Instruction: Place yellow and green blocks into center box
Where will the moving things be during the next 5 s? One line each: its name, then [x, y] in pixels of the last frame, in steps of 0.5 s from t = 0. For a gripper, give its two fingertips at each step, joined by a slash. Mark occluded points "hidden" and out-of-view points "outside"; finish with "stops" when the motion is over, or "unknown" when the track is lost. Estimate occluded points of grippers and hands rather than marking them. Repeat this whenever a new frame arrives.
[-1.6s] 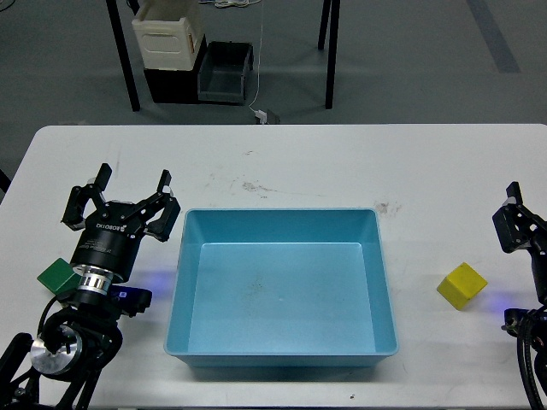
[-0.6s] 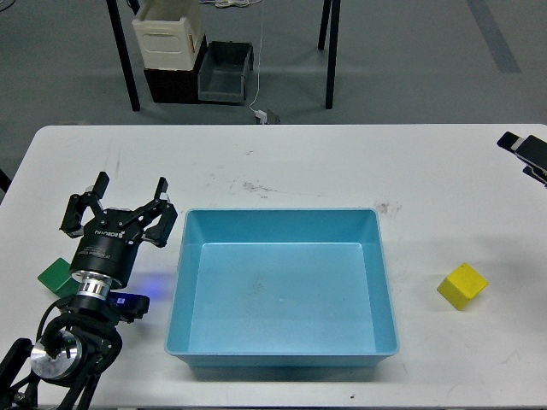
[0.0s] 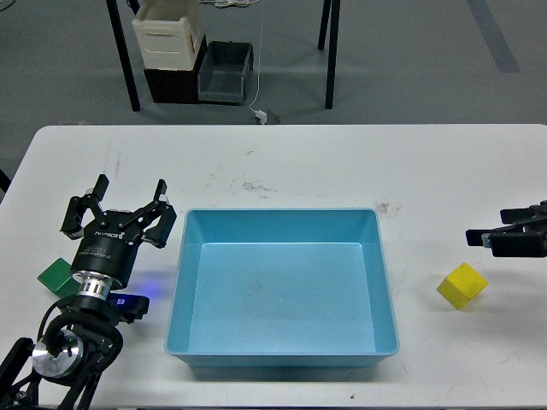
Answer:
yellow block: [462, 286] [462, 286] [462, 286] [462, 286] [460, 282] [431, 243] [346, 187] [298, 266] [291, 295] [294, 298] [294, 298]
robot's left gripper: [111, 176]/[165, 182] [114, 180]/[167, 187] [113, 177]/[166, 183] [112, 177]/[165, 183] [111, 177]/[164, 183] [111, 178]/[164, 184] [110, 177]/[163, 183] [85, 153]/[141, 162] [56, 105]/[112, 143] outside/[8, 39] outside/[2, 5]
robot's right gripper: [471, 230]/[503, 213] [473, 277]/[500, 244] [467, 290]/[491, 256] [455, 301]/[478, 268] [456, 298]/[470, 279] [441, 229]/[442, 228] [342, 189]/[342, 187] [295, 276]/[296, 269] [291, 313]/[302, 270] [218, 207]/[243, 173] [338, 100]/[347, 127]

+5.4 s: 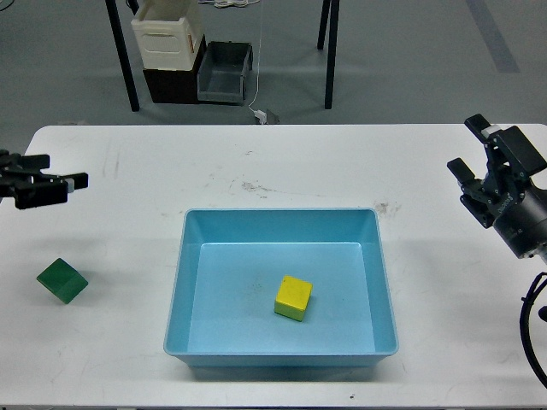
green block: [63, 280] [63, 280] [63, 280] [64, 280] [65, 255] [163, 195] [232, 251] [260, 281] stops
robot's left gripper: [79, 159]/[41, 145] [71, 260]/[39, 229] [68, 278]/[36, 249] [84, 282]/[64, 262] [72, 254]/[66, 249] [168, 181]/[162, 174] [261, 266]/[257, 251] [282, 283]/[268, 240] [319, 142]/[305, 163] [105, 115]/[161, 145] [81, 184]/[136, 187]
robot's right gripper: [469, 116]/[450, 156] [539, 149]/[513, 189] [544, 162]/[519, 201] outside/[524, 200] outside/[524, 199] outside/[524, 210] [544, 179]/[518, 217] [531, 184]/[506, 221] [501, 138]/[453, 176] [524, 157]/[457, 176] outside/[481, 210]

